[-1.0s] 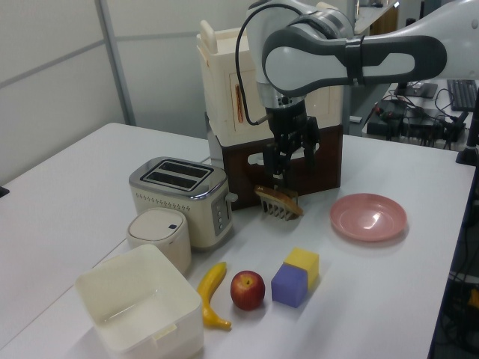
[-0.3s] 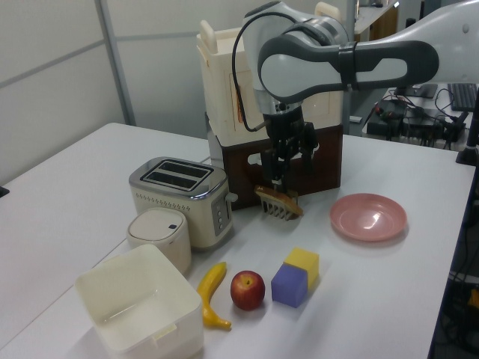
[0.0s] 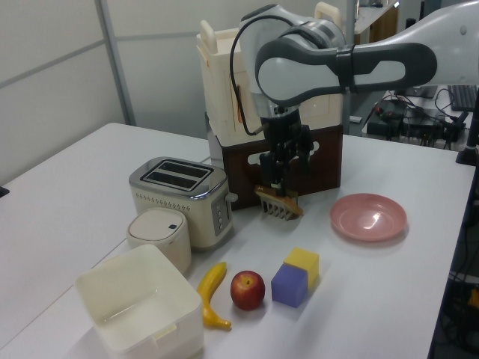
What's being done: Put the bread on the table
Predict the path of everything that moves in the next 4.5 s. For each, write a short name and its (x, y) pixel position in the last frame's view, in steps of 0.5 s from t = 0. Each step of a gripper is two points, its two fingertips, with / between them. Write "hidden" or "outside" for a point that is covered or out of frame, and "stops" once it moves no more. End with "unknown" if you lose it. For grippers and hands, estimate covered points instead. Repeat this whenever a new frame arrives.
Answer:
golden bread pastry: hidden hidden hidden hidden hidden hidden hidden (247, 311) (278, 300) (314, 306)
gripper: (304, 175)/(282, 197) (269, 228)/(258, 257) (260, 305)/(251, 351) outside outside outside outside (243, 295)/(238, 302) (272, 241)/(252, 265) (289, 201)/(266, 225)

